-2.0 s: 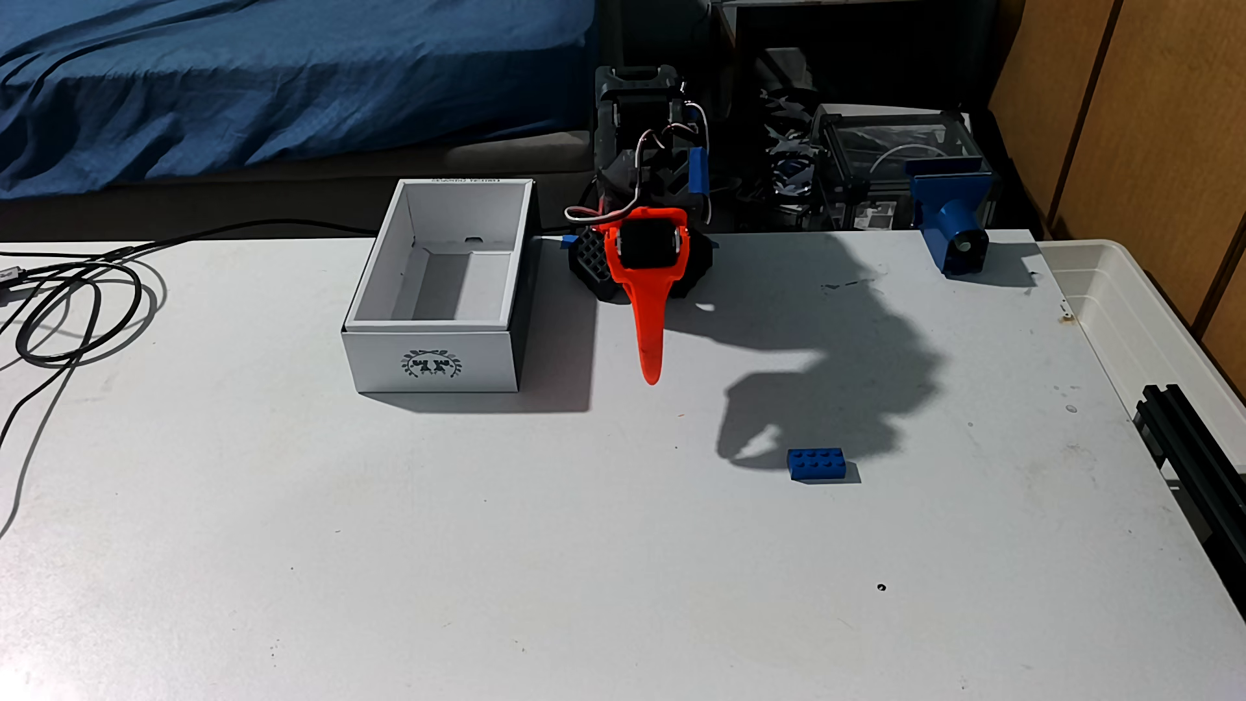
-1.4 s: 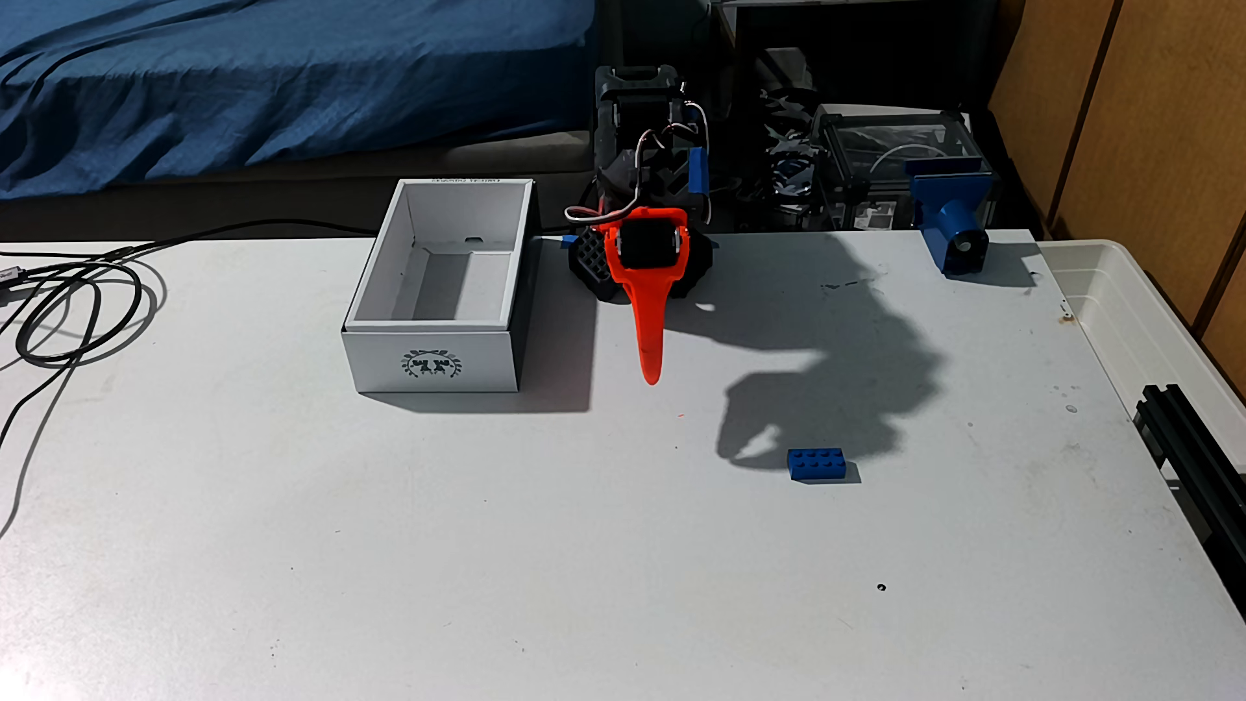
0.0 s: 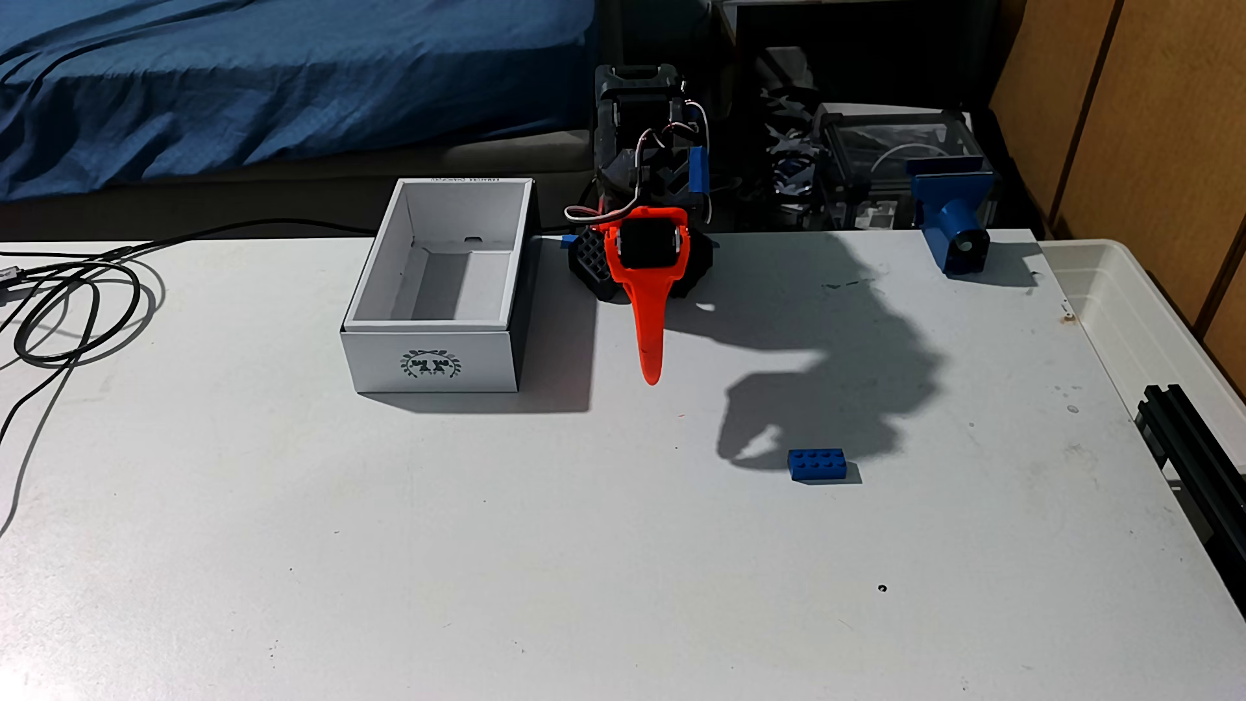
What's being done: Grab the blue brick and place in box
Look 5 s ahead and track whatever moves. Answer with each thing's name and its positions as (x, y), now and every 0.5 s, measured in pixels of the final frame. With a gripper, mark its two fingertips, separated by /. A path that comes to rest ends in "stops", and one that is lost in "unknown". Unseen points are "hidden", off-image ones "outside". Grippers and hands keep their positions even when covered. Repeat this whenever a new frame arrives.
gripper: (652, 383)/(652, 383) (652, 383)/(652, 383) (652, 383)/(652, 383) (652, 383)/(652, 383) (652, 383)/(652, 383) (652, 383)/(652, 383) (652, 383)/(652, 383) (550, 282)/(550, 282) (503, 170)/(503, 170) (623, 291)/(623, 291) (718, 360)/(718, 360)

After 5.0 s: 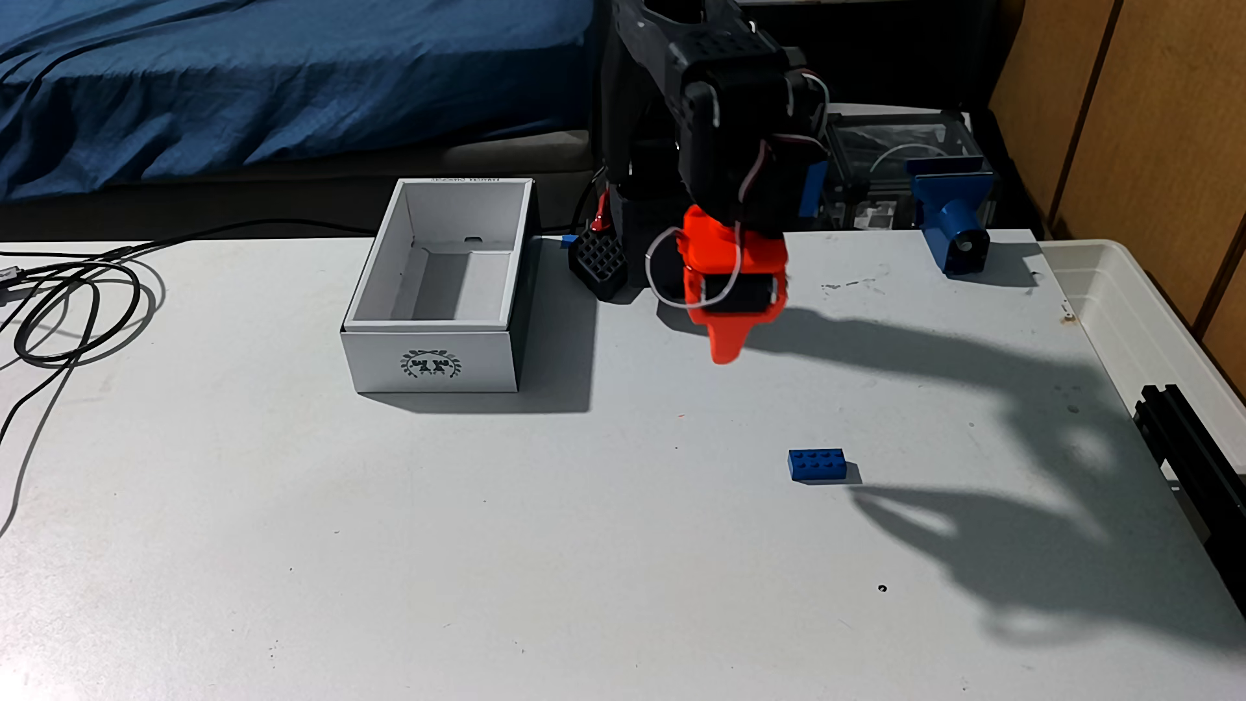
blue brick: (816, 463) (816, 463) (816, 463) (816, 463) (820, 463) (806, 452) (806, 452) (806, 452) (806, 452) (806, 450) (773, 428)
gripper: (718, 360)/(718, 360) (743, 409)/(743, 409) (770, 405)/(770, 405) (825, 448)/(825, 448) (816, 464)/(817, 485) (806, 432)/(806, 454) (788, 421)/(787, 444) (789, 437)/(789, 459) (799, 433)/(799, 455) (805, 449)/(805, 468) (787, 438)/(786, 447)

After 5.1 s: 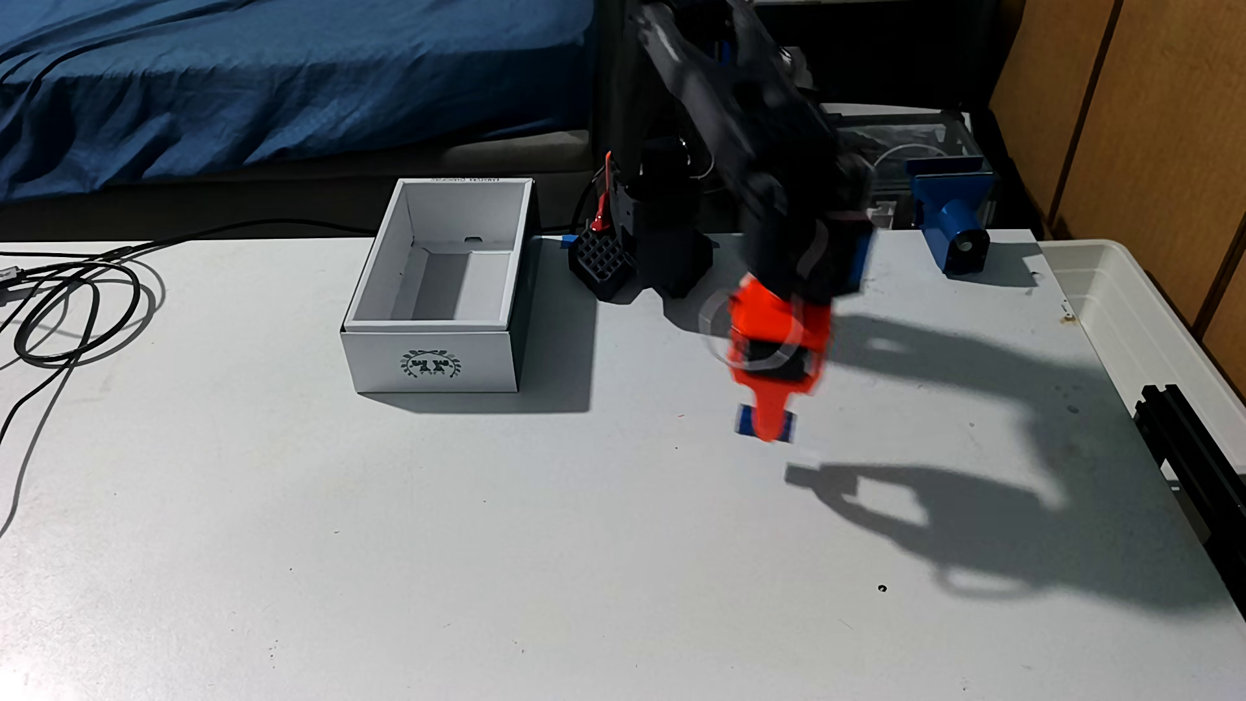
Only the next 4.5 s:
blue brick: (765, 423) (544, 296) (446, 238) hidden hidden hidden hidden hidden hidden hidden
gripper: (773, 425)/(772, 433) (545, 295)/(538, 301) (451, 238)/(444, 243) (440, 252)/(412, 269) (451, 207)/(450, 207) (612, 233)/(612, 233) (668, 311)/(668, 311) (651, 369)/(651, 369) (639, 381)/(639, 381) (639, 381)/(639, 381)

